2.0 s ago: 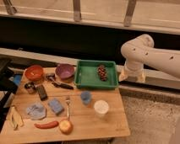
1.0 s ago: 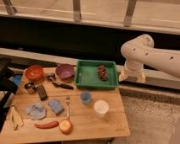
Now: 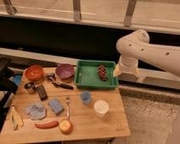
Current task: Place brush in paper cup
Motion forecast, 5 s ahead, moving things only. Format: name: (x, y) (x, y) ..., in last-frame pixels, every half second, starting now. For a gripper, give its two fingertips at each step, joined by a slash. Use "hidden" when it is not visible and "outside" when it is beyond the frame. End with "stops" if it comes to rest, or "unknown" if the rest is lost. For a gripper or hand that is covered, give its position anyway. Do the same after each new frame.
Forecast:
robot's right gripper: (117, 75)/(139, 75) (98, 69)/(118, 66) (99, 69)/(119, 66) (91, 70)/(109, 70) (70, 69)/(88, 69) (69, 69)/(86, 68) (57, 74)/(74, 71) (48, 77)/(65, 74) (48, 77)/(65, 74) (51, 80)/(67, 76) (54, 82)/(69, 79)

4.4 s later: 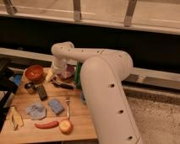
black dish brush: (59, 83) (59, 83) (59, 83) (59, 83) (59, 83) (58, 83) (57, 84) (55, 82) (51, 79) (53, 72) (62, 65)
purple bowl: (65, 72) (65, 72) (65, 72) (65, 72) (65, 72) (65, 72) (66, 73) (68, 73) (69, 72) (68, 71) (67, 71)
robot's right gripper: (50, 80)/(66, 76) (53, 82)/(69, 78) (55, 84)/(70, 81) (55, 86)/(70, 83) (54, 88)/(69, 85) (58, 87)/(65, 86) (60, 88)/(61, 88) (59, 87)/(60, 87) (54, 80)/(55, 80) (54, 71)/(55, 71) (64, 66)/(65, 66)

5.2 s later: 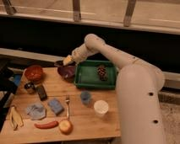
black dish brush: (66, 62) (70, 62) (77, 63) (82, 65) (83, 65) (89, 70) (100, 74) (107, 78) (107, 79) (107, 80) (113, 83)
robot's right gripper: (69, 64)/(70, 64) (73, 63)/(73, 63) (76, 64)/(76, 63) (84, 66)/(85, 66) (83, 66)/(84, 66) (92, 70)/(93, 70) (104, 74)/(105, 74) (110, 79)/(111, 79) (110, 80)/(111, 80) (108, 80)/(109, 81) (116, 83)/(117, 84)

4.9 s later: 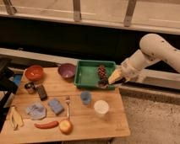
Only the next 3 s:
black dish brush: (111, 82) (117, 88) (122, 92) (121, 96) (119, 97) (114, 99) (111, 102)
robot's right gripper: (115, 83)/(116, 83) (120, 87)/(121, 88) (128, 93)/(129, 93) (126, 96)/(127, 97) (124, 97)/(125, 97) (120, 99)/(121, 99) (117, 101)/(118, 101)

